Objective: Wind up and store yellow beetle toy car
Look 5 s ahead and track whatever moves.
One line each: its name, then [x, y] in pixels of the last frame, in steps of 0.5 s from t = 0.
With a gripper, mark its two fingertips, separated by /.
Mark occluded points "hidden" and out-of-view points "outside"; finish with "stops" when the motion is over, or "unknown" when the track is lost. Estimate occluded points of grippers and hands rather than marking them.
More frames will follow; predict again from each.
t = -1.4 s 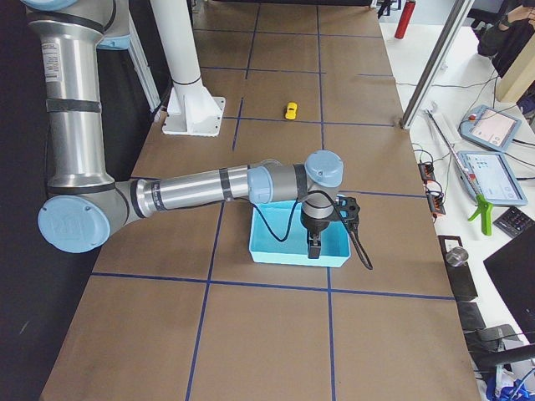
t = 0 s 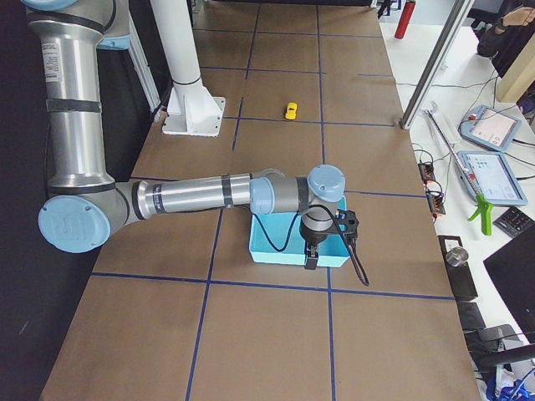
robot's left gripper: outside outside [314, 12]/[306, 18] [321, 35]/[309, 40] [312, 61]/[296, 65] [297, 86]/[279, 87] [297, 97]/[279, 98] [297, 104]/[279, 105] [300, 111]/[282, 111] [300, 115]/[282, 116] [297, 119]/[285, 119]

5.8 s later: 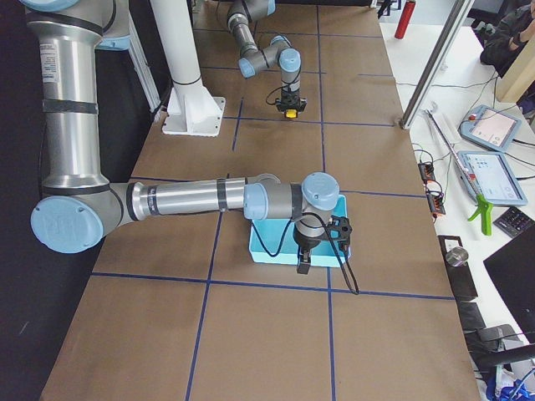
yellow beetle toy car: [291, 109] [289, 113] [287, 116] [286, 117] [286, 113] [286, 109] [285, 105] [285, 105] [281, 122] [274, 150] hidden
robot's left gripper: [296, 118]/[286, 117] [292, 122]/[282, 122] [290, 125]/[280, 124] [290, 126]/[280, 125] [290, 122]/[281, 121] [291, 117]/[281, 117] [289, 113]/[279, 112] [292, 103]/[280, 103] [300, 80]/[283, 81] [307, 68]/[290, 69] [308, 47]/[293, 49]

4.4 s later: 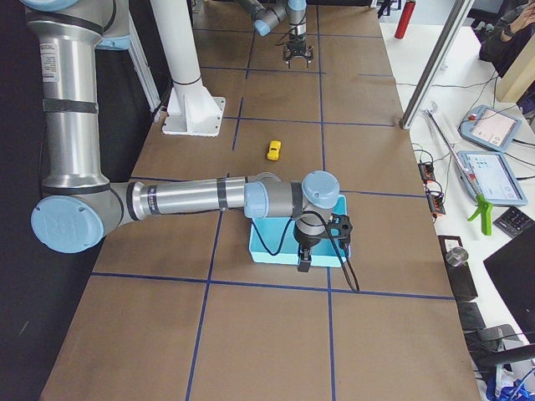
yellow beetle toy car: [274, 150] hidden hidden hidden [267, 190] stops
robot's left gripper: [306, 69]/[290, 70] [308, 52]/[292, 53] [310, 19]/[296, 24] outside/[293, 0] outside outside stops
robot's right gripper: [302, 240]/[301, 268] [304, 241]/[303, 268] [310, 232]/[311, 258] [313, 190]/[318, 212] [300, 159]/[309, 176] [285, 142]/[302, 156] [273, 142]/[294, 151] [257, 160]/[278, 167] [251, 173]/[273, 177] [253, 180]/[274, 184] [255, 184]/[276, 187]

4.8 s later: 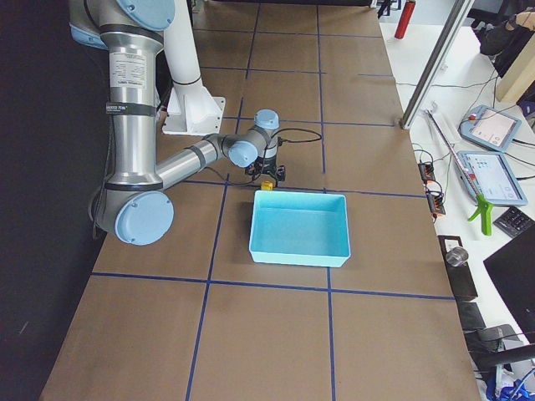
yellow beetle toy car: [267, 190] [265, 189] [264, 188] [265, 187] [275, 185] [284, 183] [292, 185] [292, 204] [293, 222] [293, 229] [293, 233]
robot's right gripper: [254, 182]/[276, 185] [254, 186]/[275, 189] [254, 187]/[273, 191] [257, 187]/[267, 189] [261, 162]/[272, 163] [278, 151]/[290, 152] [287, 185]/[300, 187] [296, 215]/[309, 216] [288, 221]/[300, 222] [286, 225]/[297, 226] [287, 228]/[299, 229]

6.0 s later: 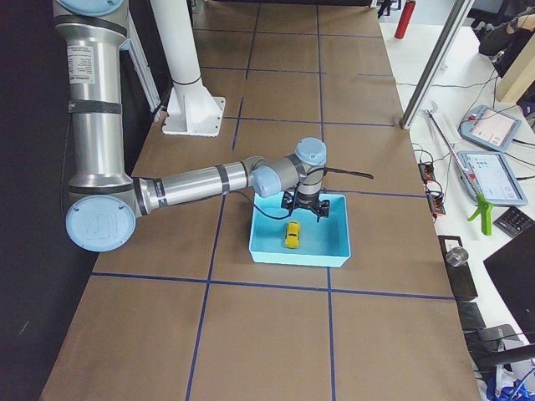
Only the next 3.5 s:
robot's right gripper: [291, 215]/[316, 220] [291, 216]/[313, 233] [293, 248]/[300, 278] [293, 264]/[291, 295] [288, 267]/[291, 299] [284, 270]/[286, 301] stops

